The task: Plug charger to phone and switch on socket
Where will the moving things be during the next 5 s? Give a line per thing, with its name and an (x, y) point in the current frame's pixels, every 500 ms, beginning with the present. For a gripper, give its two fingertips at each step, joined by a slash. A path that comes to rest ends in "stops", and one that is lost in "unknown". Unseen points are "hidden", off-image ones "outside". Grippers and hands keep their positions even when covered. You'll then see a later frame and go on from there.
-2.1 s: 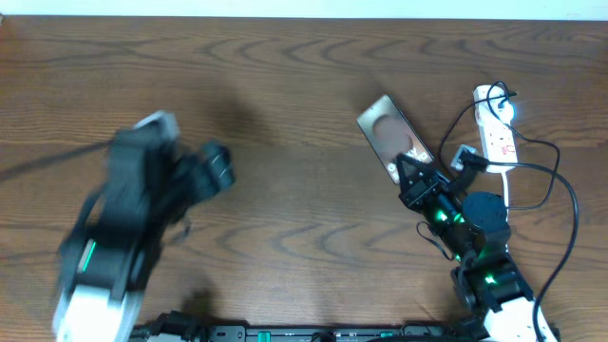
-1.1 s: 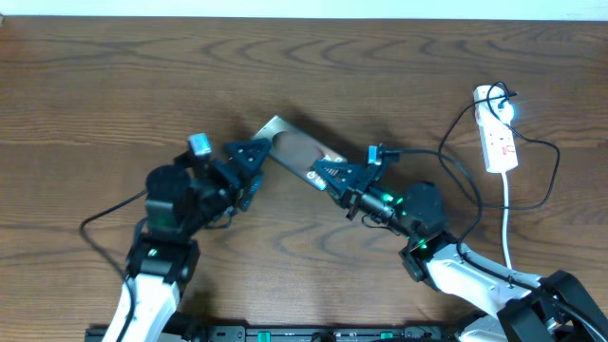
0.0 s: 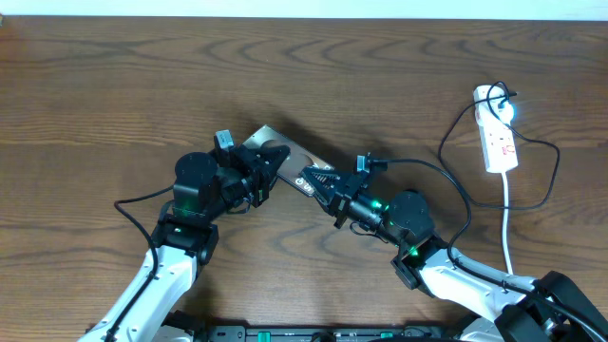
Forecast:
Galaxy smartphone: (289, 161) (276, 166) (263, 172) (266, 178) stops
black charging cable: (501, 150) (501, 150) (501, 150) (501, 150) (501, 150) (499, 150) (471, 156) (453, 174) (451, 186) stops
robot's left gripper: (286, 149)/(286, 148) (276, 154)/(277, 153) (259, 163)/(259, 162) (264, 170)/(265, 168) stops
robot's right gripper: (303, 175)/(303, 175) (300, 171)/(302, 187) (326, 172)/(348, 186) (390, 131)/(432, 154) (417, 126)/(454, 149) (429, 116)/(455, 133) (404, 125)/(407, 126) (367, 170)/(367, 170) (346, 174)/(390, 167) (388, 147)/(427, 168) (420, 141)/(445, 171)

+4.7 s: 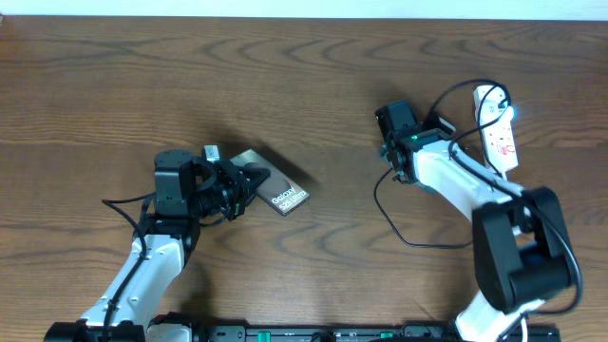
Galaxy smartphone: (267, 182) (267, 182) (267, 182) (267, 182) (267, 182) (267, 182) (269, 172) (274, 146) (276, 131) stops
black charging cable: (450, 188) (450, 188) (448, 191) (445, 195) (443, 198) (443, 198) (442, 200) (439, 207) (434, 210) (429, 209) (429, 207)
robot's left gripper: (267, 173)/(267, 171) (267, 173)/(267, 171) (267, 173)/(267, 171) (267, 173)/(267, 171) (266, 173)/(267, 171) (266, 173)/(267, 171) (267, 163)/(267, 162) (276, 128)/(276, 127) (280, 121)/(279, 120) stops
robot's right gripper: (401, 150)/(435, 176) (432, 137)/(448, 157) (382, 132)/(382, 132) (345, 170)/(367, 166) (346, 168)/(360, 165) (353, 158)/(359, 158) (354, 175)/(354, 175) (356, 200)/(356, 200) (337, 203)/(337, 203) (326, 209)/(326, 209) (326, 205)/(326, 205)

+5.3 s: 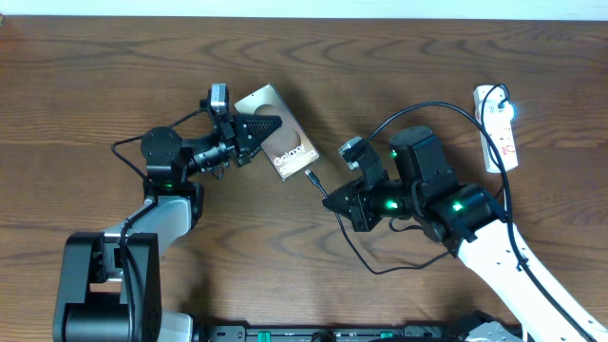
robot's right gripper: (325, 202)/(325, 202) (323, 200)/(323, 200) (323, 200)/(323, 200) (325, 199)/(325, 199) (325, 199)/(325, 199) (325, 199)/(325, 199) (324, 198)/(324, 198) (325, 197)/(325, 197) (326, 199)/(326, 199) (326, 199)/(326, 199) (322, 188)/(322, 188)

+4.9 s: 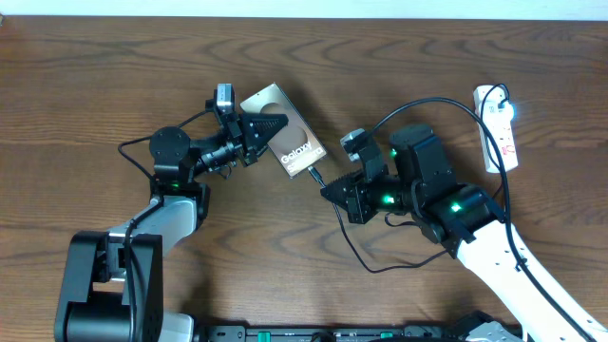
Galaxy smartphone: (283, 130) (282, 130) (285, 126) (288, 123) (291, 119) (302, 144) (310, 167) (313, 177) stops
black charging cable: (428, 204) (428, 204) (426, 204) (423, 204) (421, 204) (420, 213) (422, 223) (423, 228) stops
robot's left gripper: (286, 118)/(286, 118) (285, 119)/(285, 118) (282, 109)/(282, 109) (292, 108)/(292, 107) (300, 110)/(300, 110) (314, 140)/(314, 140) (312, 166)/(313, 166) (319, 173)/(321, 172) (314, 178)/(320, 177) (317, 177)/(325, 176) (319, 175)/(330, 174)
robot's right gripper: (323, 191)/(323, 191) (319, 184)/(319, 184) (310, 174)/(310, 174) (304, 179)/(304, 179) (302, 184)/(302, 183) (328, 194)/(339, 188) (362, 191)/(395, 175) (367, 196)/(402, 185) (365, 200)/(406, 190) (364, 207)/(410, 198) (369, 219)/(415, 212)

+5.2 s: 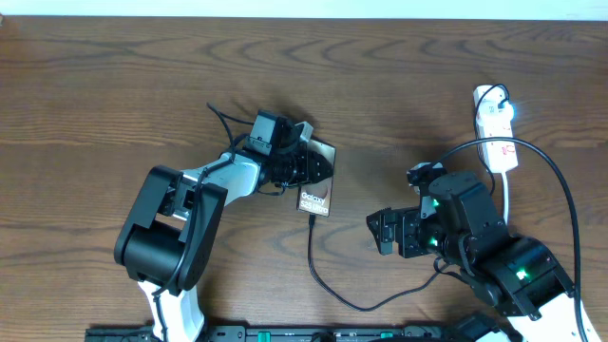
robot's left gripper: (319, 175)/(330, 172) (323, 174)/(329, 172) (328, 178)/(340, 174) (316, 180)/(331, 175) (313, 181)/(331, 179) (307, 179)/(328, 176) (301, 177)/(324, 174) (238, 187)/(270, 183) (162, 191)/(209, 183) (144, 216)/(200, 206) (144, 216)/(200, 206)
robot's right gripper: (369, 220)/(415, 213) (367, 214)/(413, 207) (366, 213)/(413, 206) (366, 213)/(412, 206) (361, 210)/(407, 209) (360, 220)/(407, 221) (360, 221)/(407, 222) (370, 210)/(398, 210) (435, 175)/(435, 175) (536, 150)/(536, 150) (531, 122)/(531, 122)

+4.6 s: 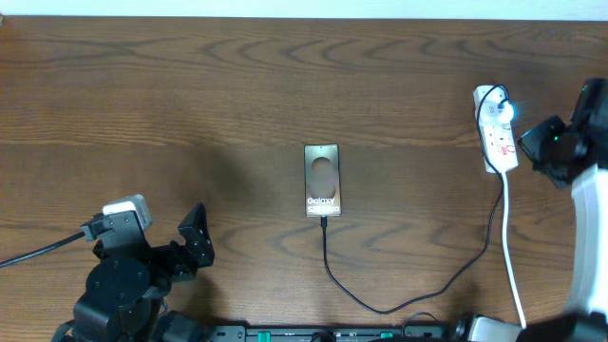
robot's left gripper: (144, 216)/(200, 206) (139, 217)/(195, 205) (91, 245)/(145, 220) (86, 253)/(138, 228) (86, 253)/(138, 228) (63, 289)/(114, 261) (81, 308)/(131, 276) (94, 241)/(137, 213) (107, 218)/(149, 198) (107, 218)/(149, 198) (113, 224)/(155, 202)
robot's right gripper: (537, 148)/(537, 148) (532, 114)/(532, 114) (518, 123)/(518, 123) (516, 123)/(516, 123) (520, 135)/(520, 135) outside outside outside outside outside outside

